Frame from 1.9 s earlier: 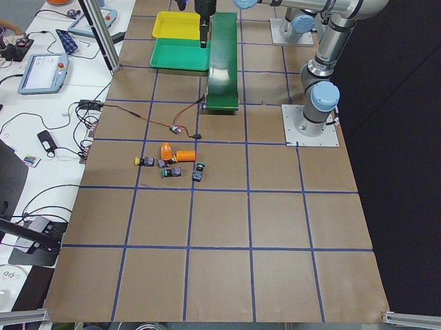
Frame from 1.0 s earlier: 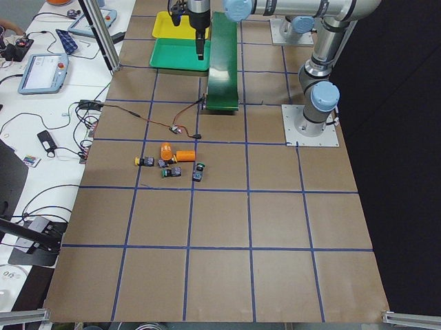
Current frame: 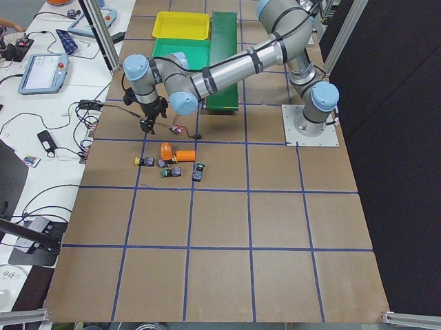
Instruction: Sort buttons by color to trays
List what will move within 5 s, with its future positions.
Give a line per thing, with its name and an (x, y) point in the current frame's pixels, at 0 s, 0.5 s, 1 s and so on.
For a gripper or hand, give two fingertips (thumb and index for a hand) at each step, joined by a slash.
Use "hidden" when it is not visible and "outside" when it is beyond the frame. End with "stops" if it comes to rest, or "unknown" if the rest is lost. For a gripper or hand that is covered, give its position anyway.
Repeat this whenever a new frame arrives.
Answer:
orange cylinder: (166, 151) (167, 151) (168, 151) (172, 145) (187, 117) (203, 90) (211, 88) (218, 87) (220, 87) (222, 84) (223, 81)
human hand: (20, 31)/(26, 30) (19, 32)/(25, 31) (18, 32)/(24, 33) (18, 33)/(24, 33) (20, 32)/(26, 31) (22, 31)/(28, 30) (15, 37)/(21, 37) (11, 41)/(17, 41) (12, 41)/(19, 40) stops
robot's left gripper: (154, 133)/(165, 118) (153, 151)/(168, 138) (159, 156)/(172, 144) (165, 155)/(173, 147) (177, 131)/(183, 123) (199, 97)/(207, 90) (211, 91)/(220, 86) (216, 91)/(225, 88) (213, 89)/(225, 83) (191, 103)/(205, 92) (183, 138)/(189, 122)

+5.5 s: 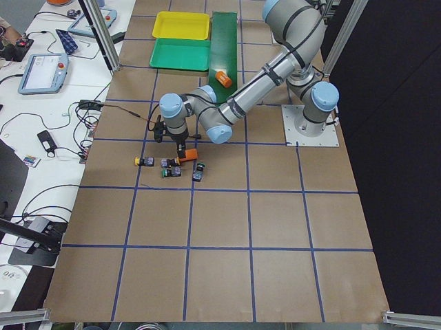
orange cylinder: (223, 79) (223, 77) (223, 75) (223, 73) (223, 72) hidden hidden hidden hidden (224, 60) (224, 58)
orange cylinder: (187, 155) (190, 141) (194, 128) (204, 106) (216, 89) (218, 87) (220, 85) (220, 83) (220, 81) (220, 79) (220, 77)
robot's left gripper: (184, 157)/(184, 140) (187, 163)/(186, 148) (192, 146)/(190, 138) (205, 106)/(200, 100) (224, 93)/(217, 89) (226, 92)/(214, 86) (214, 112)/(205, 100) (210, 143)/(207, 126) (202, 161)/(207, 145) (196, 174)/(203, 159) (198, 181)/(204, 166)

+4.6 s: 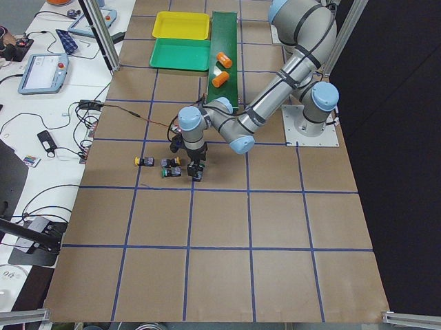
orange cylinder: (224, 60) (224, 58) (224, 56) (224, 54) hidden hidden hidden hidden (225, 44) stops
orange cylinder: (220, 79) (220, 77) (220, 75) hidden (222, 69) (222, 68) (222, 66) (223, 64) (223, 63) (223, 61) (223, 59)
green push button: (198, 172) (197, 173) (199, 163) (207, 134) (213, 106) (216, 95) (217, 95) (217, 92) (216, 90) (216, 88) (216, 86)
human hand: (9, 43)/(14, 43) (17, 38)/(23, 37) (22, 31)/(28, 29) (20, 32)/(26, 31) stops
robot's left gripper: (196, 176)/(203, 161) (197, 181)/(204, 166) (199, 173)/(204, 159) (209, 143)/(212, 130) (215, 112)/(214, 100) (220, 102)/(220, 90) (213, 107)/(213, 93) (193, 135)/(196, 119) (165, 164)/(179, 150) (157, 177)/(175, 167) (165, 178)/(183, 168)

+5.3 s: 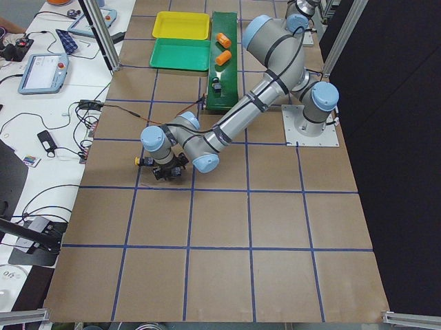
orange cylinder: (223, 40) (223, 38) (223, 36) (223, 34) (223, 32) (223, 30) (223, 28) (223, 26) (223, 25) (223, 23) (223, 21)
orange cylinder: (223, 58) (223, 56) (223, 54) (223, 52) hidden hidden hidden hidden hidden hidden (224, 36)
green push button: (216, 85) (216, 82) (216, 80) (216, 78) hidden hidden hidden hidden hidden hidden (218, 60)
green push button: (172, 173) (172, 171) (172, 169) (176, 160) (191, 131) (205, 103) (212, 97) (218, 91) (219, 88) (219, 85) (219, 83)
robot's left gripper: (167, 178)/(184, 168) (166, 177)/(183, 167) (168, 176)/(182, 168) (176, 167)/(184, 159) (192, 139)/(197, 130) (209, 109)/(214, 100) (214, 97)/(220, 89) (221, 95)/(226, 87) (213, 98)/(221, 85) (185, 129)/(190, 113) (168, 160)/(172, 143)

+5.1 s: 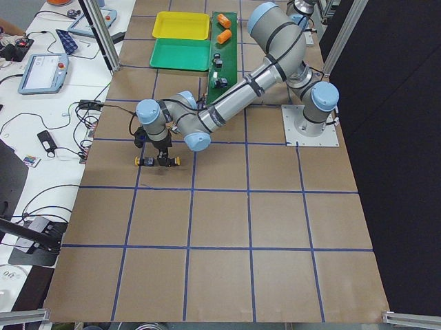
orange cylinder: (223, 21) (223, 19) (223, 17) (223, 16) (224, 14) (225, 13) (225, 11) (225, 9) (225, 7) hidden hidden
orange cylinder: (224, 36) (224, 35) (224, 33) (224, 31) hidden hidden hidden (225, 23) (225, 21) stops
green push button: (218, 60) (218, 58) (218, 56) (218, 54) hidden hidden hidden hidden (218, 43) (220, 42) (214, 39)
green push button: (219, 82) (219, 80) hidden hidden hidden hidden hidden hidden (220, 63) (220, 62) (220, 60)
yellow push button: (170, 162) (170, 162) (180, 144) (191, 123) (212, 97) hidden hidden hidden (222, 80) (222, 78) hidden
yellow push button: (145, 162) (145, 162) (145, 162) (145, 162) (145, 162) (145, 162) (145, 162) (145, 162) (145, 162) (145, 162) (151, 149)
robot's left gripper: (168, 164)/(170, 147) (169, 169)/(171, 152) (171, 163)/(172, 156) (186, 135)/(187, 128) (217, 98)/(218, 92) (223, 89)/(224, 83) (212, 94)/(215, 80) (185, 121)/(188, 105) (151, 153)/(156, 137) (150, 170)/(155, 154) (155, 163)/(157, 156)
robot's right gripper: outside outside (217, 0)/outside (218, 5)/(232, 2) (220, 12)/(234, 8) (222, 24)/(236, 19) (217, 37)/(231, 32) (214, 41)/(229, 37) (213, 42)/(227, 38) (218, 46)/(228, 42) (218, 44)/(224, 42)

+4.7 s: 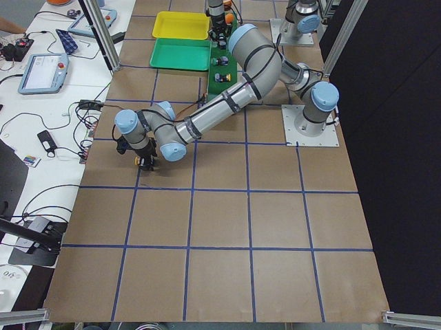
green push button: (221, 42) (209, 37) (198, 33) (195, 40) (193, 46) stops
green push button: (220, 61) (220, 59) (220, 56) hidden hidden hidden hidden hidden (220, 45) stops
yellow push button: (223, 78) hidden hidden hidden (223, 68) (223, 66) (223, 64) (223, 62) (223, 60) (223, 58) (223, 56)
yellow push button: (145, 162) (155, 140) (165, 119) (189, 103) (213, 88) (220, 88) (220, 87) (220, 85) (220, 83) (220, 80) (220, 78)
robot's left gripper: (151, 170)/(156, 154) (157, 156)/(159, 149) (176, 119)/(177, 113) (207, 96)/(207, 90) (222, 89)/(223, 83) (226, 91)/(227, 83) (211, 77)/(213, 64) (203, 58)/(205, 45) (204, 57)/(206, 43) (201, 61)/(203, 47) (200, 63)/(201, 49)
robot's right gripper: (220, 46)/(226, 44) (214, 41)/(220, 40) (195, 39)/(201, 37) (187, 37)/(199, 34) (197, 19)/(210, 13) (213, 15)/(221, 6) (219, 22)/(221, 13) (219, 35)/(219, 25) (218, 45)/(218, 35) (221, 47)/(221, 39) (222, 44)/(222, 40)

